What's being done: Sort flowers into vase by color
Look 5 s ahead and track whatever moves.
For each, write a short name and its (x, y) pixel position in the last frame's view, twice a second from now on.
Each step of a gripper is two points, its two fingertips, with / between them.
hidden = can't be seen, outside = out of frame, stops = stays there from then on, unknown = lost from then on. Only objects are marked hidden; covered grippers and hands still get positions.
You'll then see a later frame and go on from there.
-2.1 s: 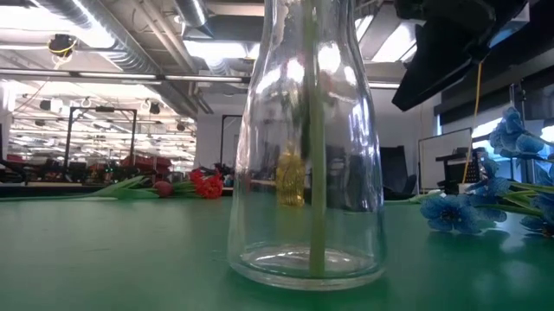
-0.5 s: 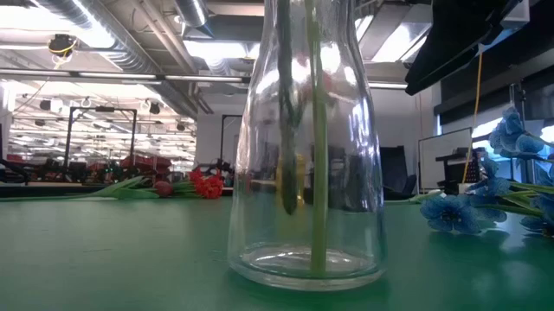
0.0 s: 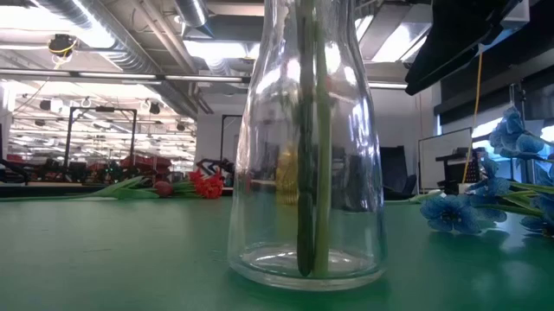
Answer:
clear glass vase: (307, 155) (307, 155) (307, 155) (307, 155) (307, 155) (307, 155) (307, 155) (307, 155) (307, 155) (316, 155) (326, 155)
flower with dark green stem: (306, 143) (306, 143) (306, 143) (306, 143) (306, 143) (306, 143) (306, 143) (306, 143) (306, 143) (318, 143) (335, 145)
blue flower sprig: (502, 183) (502, 183) (502, 183) (503, 183) (504, 178) (512, 123) (525, 35) hidden hidden hidden (319, 17)
robot's left gripper: outside outside (123, 43)/outside (138, 9)/outside (143, 12)/outside (155, 25)/outside (156, 18)/outside (162, 20)/outside stops
robot's right gripper: (410, 74)/(411, 86) (474, 38)/(454, 70) outside outside outside (552, 148)/(550, 150) outside outside outside outside outside

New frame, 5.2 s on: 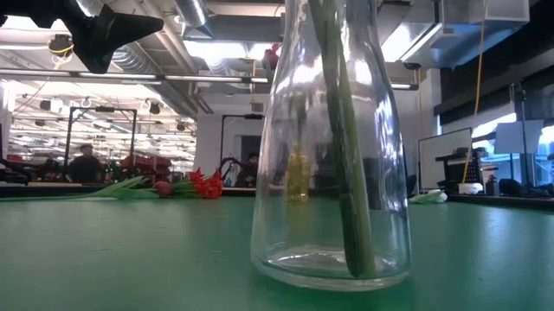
blue flower sprig: (319, 17) (324, 76) (296, 109) stops
robot's left gripper: (163, 22)/outside (162, 21)/outside (163, 23)/outside (162, 20)/outside (163, 96)/(163, 66) (111, 146)/(127, 140) (88, 161)/(107, 165) (91, 187)/(114, 192) (93, 197)/(117, 202) (97, 201)/(113, 202) (104, 200)/(109, 200)
robot's right gripper: outside outside outside outside/(452, 9) (494, 86)/(484, 101) (450, 155)/(473, 156) (380, 138)/(397, 156) (372, 101)/(376, 122) (373, 83)/(373, 107) (385, 50)/(376, 78) (391, 69)/(389, 84)

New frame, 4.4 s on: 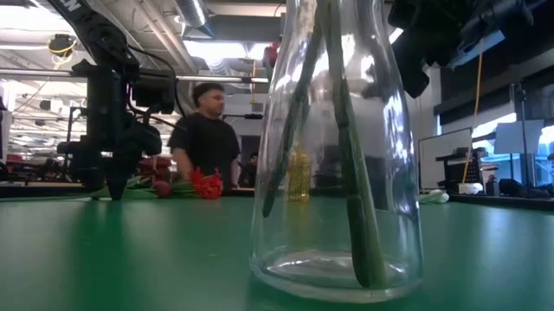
dark red tulip: (119, 191) (119, 191) (176, 125) (183, 42) (218, 19) (270, 28) (290, 55) (297, 82) (303, 104) stops
robot's left gripper: (96, 201)/(114, 202) (102, 202)/(109, 202) (177, 134)/(178, 134) (243, 26)/(244, 25) (276, 1)/(276, 1) (291, 13)/(291, 13) (293, 38)/(294, 38) (296, 60)/(297, 59) (291, 82)/(298, 77) (243, 82)/(251, 79) (211, 131)/(220, 129)
robot's right gripper: (383, 50)/(373, 80) (390, 65)/(387, 81) (391, 78)/(391, 91) (388, 70)/(380, 89) (381, 61)/(373, 76) (378, 54)/(371, 69) (375, 57)/(370, 72) (376, 60)/(370, 74) (375, 61)/(370, 75) (375, 67)/(371, 80) (375, 76)/(371, 89)

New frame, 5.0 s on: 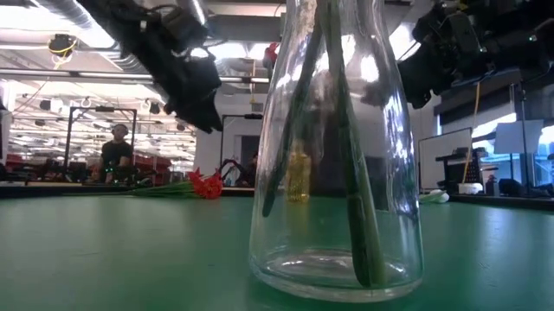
bright red flower cluster: (180, 187) (180, 187) (180, 187) (180, 187) (180, 187) (185, 168) (190, 149) (196, 130) (234, 82) (272, 35) (279, 40)
robot's left gripper: (212, 130)/(221, 128) (200, 158)/(209, 156) (174, 173)/(183, 176) (165, 176)/(174, 179) (168, 178)/(176, 179) (162, 199)/(170, 200) (162, 201)/(164, 201) (195, 137)/(196, 137) (244, 33)/(245, 32) (276, 20)/(276, 19) (286, 32)/(286, 31)

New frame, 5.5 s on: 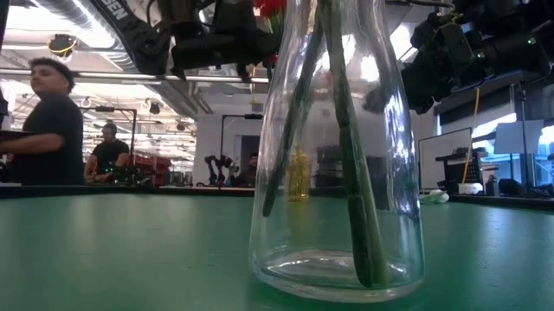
bright red flower cluster: (279, 41) (281, 46) (283, 53) (278, 61) (275, 71) (273, 72) (271, 73) stops
robot's left gripper: (286, 40)/(286, 39) (287, 47)/(287, 46) (285, 67)/(286, 66) (282, 88)/(288, 81) (271, 81)/(279, 70) (244, 79)/(252, 68) (213, 113)/(222, 108) (201, 147)/(210, 140) (211, 140)/(218, 131) stops
robot's right gripper: (374, 85)/(372, 96) (374, 86)/(372, 97) (374, 86)/(372, 97) (373, 87)/(372, 98) (373, 87)/(372, 98) (372, 88)/(372, 98) (384, 114)/(396, 122) (398, 146)/(414, 152) (411, 173)/(427, 174) (410, 195)/(429, 197) (403, 197)/(421, 201)

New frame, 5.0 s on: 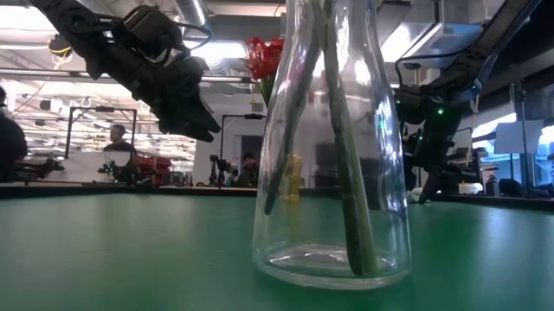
white tulip: (414, 197) (417, 200) (396, 142) (385, 71) (378, 28) hidden hidden hidden hidden hidden hidden
robot's left gripper: (213, 139)/(218, 130) (212, 139)/(218, 130) (214, 137)/(219, 128) (233, 108)/(236, 92) (249, 54)/(245, 26) outside outside outside outside outside outside
robot's right gripper: (403, 197)/(421, 201) (416, 202)/(417, 202) (389, 155)/(389, 155) (372, 57)/(372, 57) outside outside outside outside outside outside outside

